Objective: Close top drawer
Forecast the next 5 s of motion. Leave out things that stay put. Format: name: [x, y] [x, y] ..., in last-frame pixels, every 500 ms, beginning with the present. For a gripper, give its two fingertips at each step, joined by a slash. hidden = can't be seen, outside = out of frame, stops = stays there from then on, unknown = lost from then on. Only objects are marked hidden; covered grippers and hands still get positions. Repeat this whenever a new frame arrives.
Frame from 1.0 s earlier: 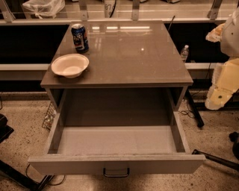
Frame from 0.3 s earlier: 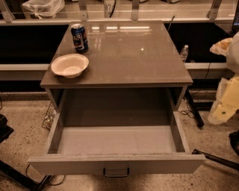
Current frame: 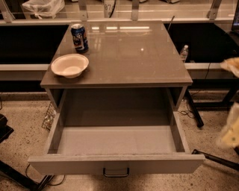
gray drawer with black handle: [117, 131] [117, 131] [117, 131] [117, 131] [117, 131] [117, 131] [117, 128] [117, 123] [117, 118] [117, 112] [117, 106]
robot gripper with yellow fingers: [221, 65]/[219, 144] [223, 114]/[215, 165] [208, 162]/[207, 173] [195, 176]/[194, 179] [187, 175]/[187, 179] [181, 172]/[181, 175] [177, 162]/[176, 165] [172, 152]/[172, 155] [167, 144]/[167, 147] [163, 134]/[163, 137] [158, 123]/[158, 126]

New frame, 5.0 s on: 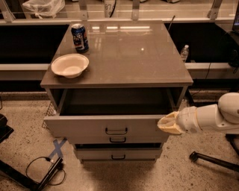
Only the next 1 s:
gray drawer with black handle: [117, 106] [117, 100] [117, 95]
robot gripper with yellow fingers: [158, 123]/[158, 126] [155, 117]/[155, 119] [153, 111]/[153, 113]

